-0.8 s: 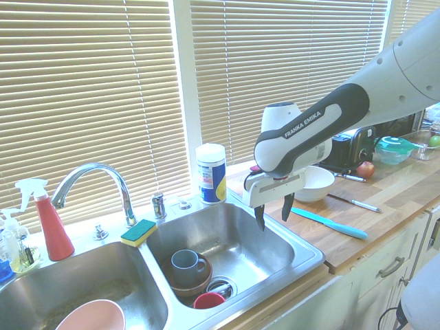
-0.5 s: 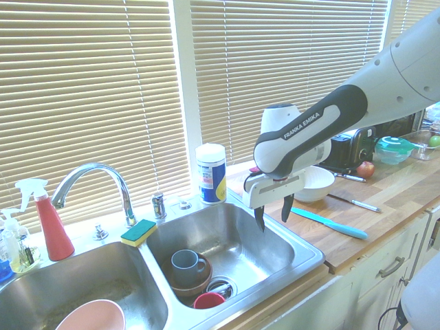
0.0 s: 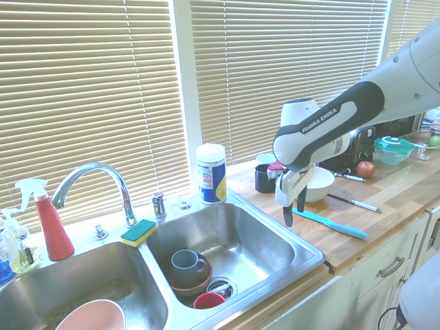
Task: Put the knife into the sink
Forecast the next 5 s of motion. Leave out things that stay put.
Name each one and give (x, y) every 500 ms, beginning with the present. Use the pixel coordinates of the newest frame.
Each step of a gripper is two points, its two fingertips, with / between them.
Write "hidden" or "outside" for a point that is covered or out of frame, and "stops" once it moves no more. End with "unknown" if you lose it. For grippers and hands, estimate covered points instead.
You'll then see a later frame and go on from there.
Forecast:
turquoise knife: (329, 223) (329, 223) (329, 223) (329, 223) (328, 223) (327, 223) (327, 223) (322, 207) (299, 193) (271, 188) (240, 221)
robot gripper: (289, 227)/(300, 212) (313, 229)/(322, 214) (324, 233)/(333, 219) (326, 234)/(336, 221) (328, 233)/(336, 222) (330, 231)/(335, 224) (330, 230)/(334, 225) (325, 212)/(329, 206) (301, 198)/(307, 193) (271, 194)/(278, 188) (239, 227)/(247, 221)

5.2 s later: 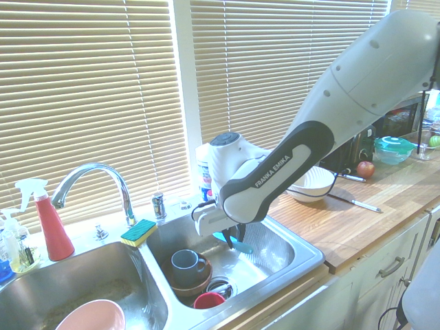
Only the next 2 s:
turquoise knife: (233, 243) (227, 261) (227, 269) (231, 273) (235, 276)
robot gripper: (231, 248)/(240, 243) (224, 267)/(233, 262) (223, 276)/(234, 271) (225, 280)/(238, 276) (227, 284)/(242, 280)

